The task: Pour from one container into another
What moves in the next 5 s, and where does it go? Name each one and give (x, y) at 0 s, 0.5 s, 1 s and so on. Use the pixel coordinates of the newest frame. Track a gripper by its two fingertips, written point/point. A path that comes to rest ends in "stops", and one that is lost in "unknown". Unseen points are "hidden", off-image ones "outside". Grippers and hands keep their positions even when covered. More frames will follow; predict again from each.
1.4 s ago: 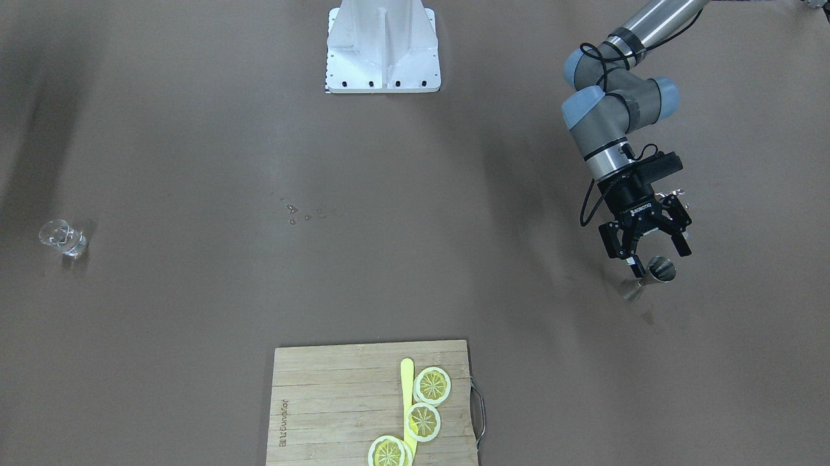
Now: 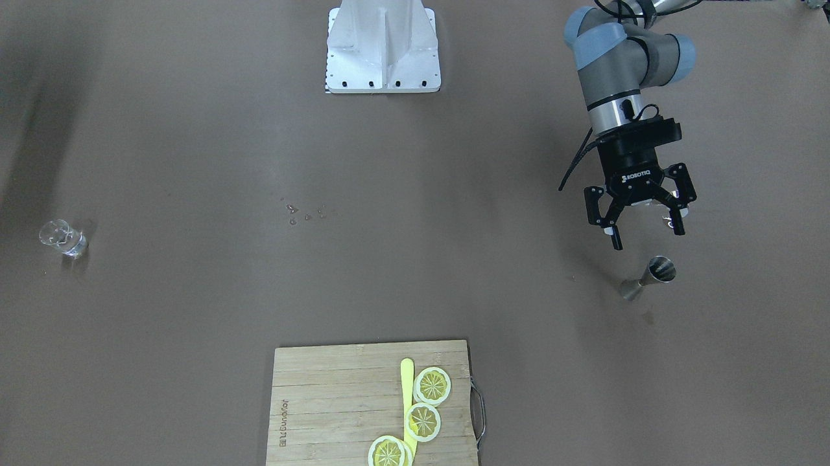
robot's left gripper: (679, 237)/(622, 250) (643, 236)/(585, 240) (595, 238)/(541, 229) (577, 241)/(529, 219) (580, 240)/(536, 209) (611, 248)/(565, 214) (681, 251)/(629, 217) (787, 234)/(727, 208) outside/(794, 187) outside outside

